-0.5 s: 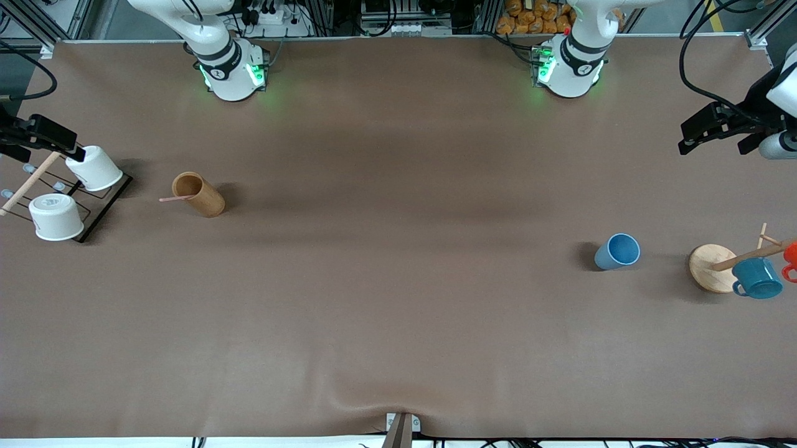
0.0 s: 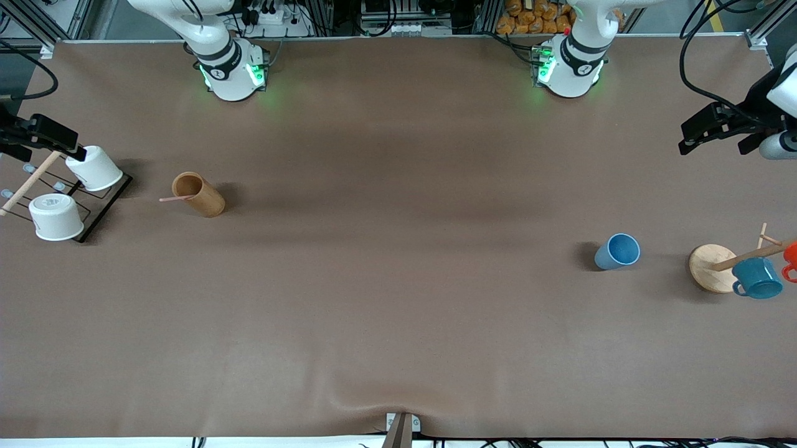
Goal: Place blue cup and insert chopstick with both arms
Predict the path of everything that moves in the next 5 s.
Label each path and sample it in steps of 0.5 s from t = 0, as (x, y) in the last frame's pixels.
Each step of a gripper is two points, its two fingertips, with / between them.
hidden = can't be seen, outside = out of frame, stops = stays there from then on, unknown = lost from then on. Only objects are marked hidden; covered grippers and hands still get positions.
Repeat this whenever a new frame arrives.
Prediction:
blue cup: (618, 251) (618, 251) (618, 251) (618, 251) (618, 251) (618, 251) (615, 251) (610, 251) (589, 250) (521, 244) (441, 229)
pink chopstick: (186, 198) (186, 198) (186, 198) (186, 198) (186, 198) (186, 197) (188, 199) (191, 205) (206, 209) (248, 204) (268, 205)
robot's left gripper: (683, 151)/(737, 150) (673, 172)/(724, 170) (647, 220)/(689, 217) (628, 238)/(665, 234) (620, 247)/(649, 244) (621, 248)/(645, 245) (619, 249)/(641, 246) (623, 248)/(630, 247) (612, 251)/(614, 251) (537, 242)/(538, 242) (451, 224)/(452, 223)
robot's right gripper: (33, 157)/(84, 157) (77, 185)/(120, 187) (113, 206)/(149, 210) (141, 209)/(165, 212) (157, 203)/(172, 205) (165, 200)/(169, 201) (151, 192)/(154, 192) (139, 193)/(143, 193) (171, 201)/(175, 201) (219, 194)/(223, 194) (241, 197)/(245, 198)

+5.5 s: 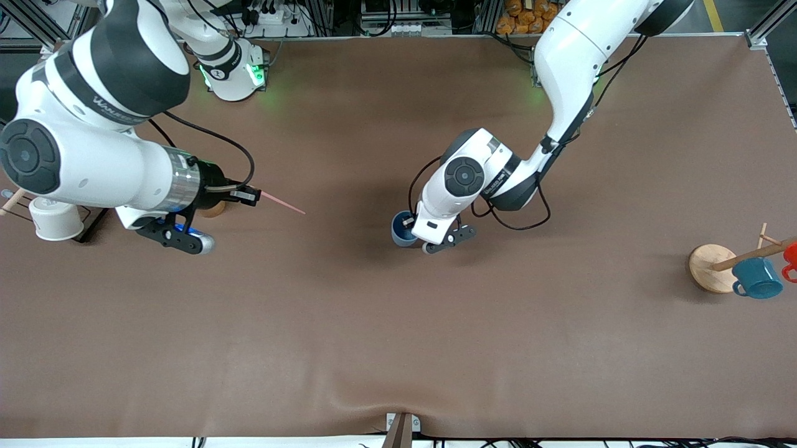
pink chopstick: (280, 202) (303, 199) (346, 200) (390, 201) (396, 208) (398, 212) (395, 211) stops
robot's left gripper: (417, 224)/(419, 223) (409, 230)/(427, 223) (450, 239)/(483, 221) (524, 231)/(562, 215) (611, 220)/(655, 211) (661, 183)/(713, 179) (688, 168)/(743, 164) (686, 158)/(741, 154) stops
robot's right gripper: (255, 193)/(258, 194) (281, 190)/(284, 191) (352, 177)/(355, 179) (372, 181)/(375, 183) (377, 188)/(380, 190) (388, 189)/(393, 193) (359, 183)/(384, 205) (281, 185)/(315, 210) (171, 207)/(212, 220) (74, 219)/(126, 222) (38, 183)/(85, 184)

